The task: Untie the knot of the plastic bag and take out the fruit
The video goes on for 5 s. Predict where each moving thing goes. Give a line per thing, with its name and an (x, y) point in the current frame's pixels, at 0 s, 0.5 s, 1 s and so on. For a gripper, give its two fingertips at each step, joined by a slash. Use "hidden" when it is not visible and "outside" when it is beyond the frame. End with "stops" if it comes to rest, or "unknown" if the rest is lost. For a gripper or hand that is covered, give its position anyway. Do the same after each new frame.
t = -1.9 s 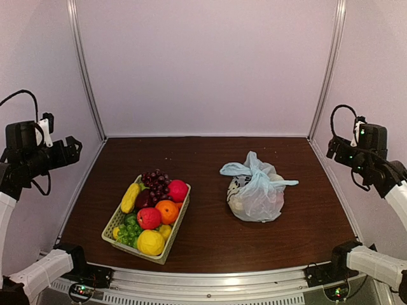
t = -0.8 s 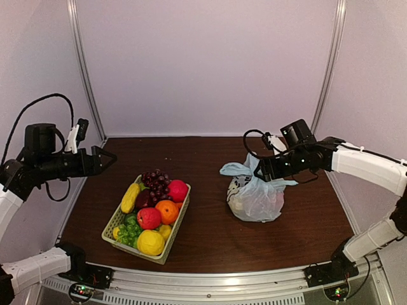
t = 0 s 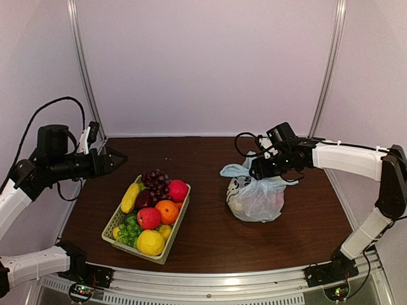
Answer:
light blue printed plastic bag: (256, 191) (255, 187) (248, 192) (239, 216) (236, 235) (236, 243) (237, 248) (238, 245) (245, 232) (246, 226) (230, 226)
robot's left gripper: (114, 163)/(127, 158) (117, 162)/(129, 158) (125, 154)/(136, 152) (142, 156)/(152, 157) (180, 175)/(194, 181) (203, 188)/(219, 199) (228, 209)/(244, 228) (229, 218)/(239, 230) (239, 215)/(239, 215) (245, 202)/(245, 202) (224, 203)/(237, 208)
robot's right gripper: (250, 173)/(264, 171) (252, 169)/(252, 169) (250, 152)/(250, 152) (235, 178)/(235, 178) (225, 216)/(228, 211) (247, 201)/(258, 193) (266, 224)/(280, 221) (260, 248)/(271, 245) (268, 214)/(268, 214) (262, 186)/(262, 186) (245, 186)/(256, 184)

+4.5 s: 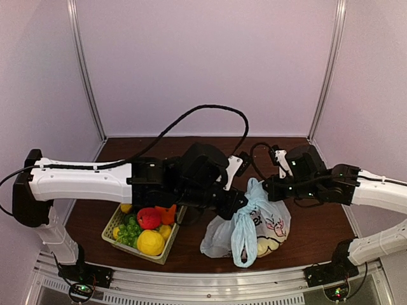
light blue printed plastic bag: (247, 226) (230, 226) (230, 226) (229, 226) (229, 225) (229, 224) (230, 225) stops
robot's left gripper: (246, 202)/(246, 202) (226, 203)/(237, 208) (217, 198)/(235, 203) (224, 198)/(242, 202) (231, 202)/(242, 204) (237, 203)/(237, 203) (238, 199)/(238, 199) (230, 207)/(230, 207) stops
robot's right gripper: (263, 185)/(263, 185) (245, 186)/(255, 185) (255, 186)/(273, 184) (249, 208)/(262, 205) (248, 212)/(256, 209) (253, 207)/(253, 207) (260, 201)/(260, 201) (263, 208)/(266, 208) (255, 194)/(269, 192) (247, 200)/(260, 198) (250, 201)/(255, 200)

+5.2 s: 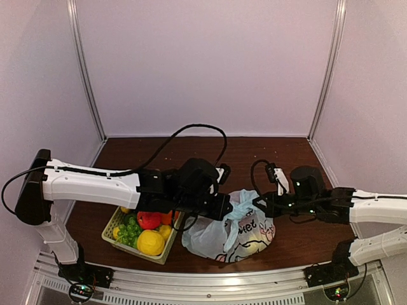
robot's left gripper: (231, 208)/(231, 208) (226, 203)/(226, 203) (219, 207)/(219, 207) (219, 207)/(219, 207) (220, 207)/(220, 207) (220, 207)/(220, 207) (219, 203)/(219, 203) (202, 203)/(202, 203) (199, 185)/(214, 190) (223, 189)/(243, 207) (210, 185)/(225, 195)
robot's right gripper: (254, 203)/(254, 203) (267, 193)/(267, 193) (274, 204)/(274, 204) (269, 183)/(281, 181) (249, 194)/(266, 187) (244, 198)/(257, 193) (254, 189)/(254, 189) (268, 187)/(268, 187) stops

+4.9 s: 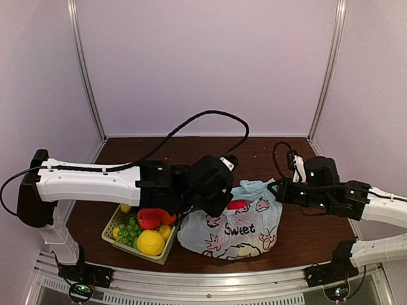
light blue printed plastic bag: (232, 224) (232, 222) (232, 222) (234, 215) (237, 195) (234, 200) (233, 198) (235, 189) (237, 179) (239, 168) (243, 172)
robot's left gripper: (211, 185)/(227, 197) (214, 185)/(225, 192) (222, 189)/(236, 199) (233, 188)/(235, 189) (220, 152)/(220, 152) (216, 169)/(216, 169) (213, 166)/(213, 166) (213, 166)/(213, 166) (213, 166)/(213, 166) (207, 149)/(207, 149) (175, 142)/(181, 142)
robot's right gripper: (269, 187)/(269, 187) (269, 186)/(269, 186) (269, 186)/(269, 186) (270, 184)/(270, 184) (283, 157)/(283, 157) (286, 175)/(290, 177) (281, 167)/(294, 168) (259, 151)/(275, 146) (260, 154)/(263, 153) (291, 109)/(291, 109) (293, 116)/(293, 116)

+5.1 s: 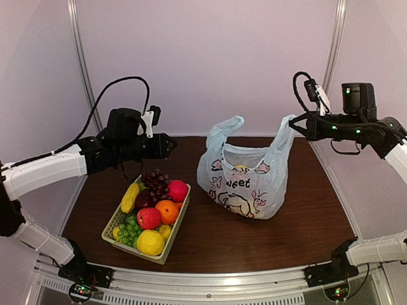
light blue printed plastic bag: (244, 175) (244, 177) (244, 178) (244, 179) (243, 179) (243, 178) (245, 174) (251, 146) (241, 182) (242, 178) (242, 178)
robot's left gripper: (169, 144)/(176, 144) (201, 131)/(221, 135) (218, 127)/(248, 139) (221, 112)/(252, 125) (236, 124)/(262, 141) (234, 115)/(246, 121) (233, 114)/(233, 114) (210, 91)/(210, 91) (197, 153)/(197, 153) (192, 148)/(192, 148) (192, 147)/(192, 147)
robot's right gripper: (290, 123)/(290, 123) (286, 129)/(286, 129) (284, 131)/(284, 131) (283, 137)/(283, 137) (282, 136)/(282, 136) (281, 139)/(281, 139) (284, 131)/(284, 131) (304, 87)/(304, 87) (269, 190)/(270, 190) (277, 140)/(290, 138) (244, 133)/(265, 128)

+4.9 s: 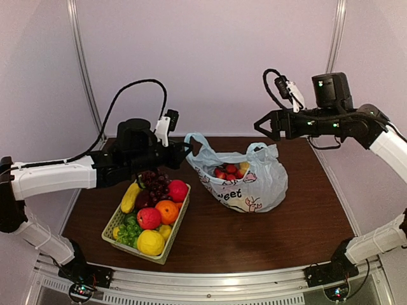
light blue printed plastic bag: (242, 178) (242, 179) (243, 179) (244, 176) (245, 172) (245, 170) (244, 172) stops
robot's left gripper: (191, 147)/(191, 147) (192, 147)/(192, 147) (194, 148)/(194, 148) (193, 148)/(193, 148) (191, 148)/(191, 148) (180, 149)/(198, 156) (181, 116)/(202, 121) (201, 135)/(220, 141) (215, 140)/(215, 140) (213, 142)/(213, 142) (212, 143)/(212, 143)
robot's right gripper: (255, 126)/(274, 123) (228, 158)/(246, 147) (235, 163)/(249, 151) (249, 152)/(249, 152) (265, 110)/(265, 110) (262, 126)/(262, 126) (256, 126)/(256, 126) (256, 126)/(256, 126) (253, 126)/(261, 123) (247, 123)/(255, 121) (218, 168)/(231, 162)

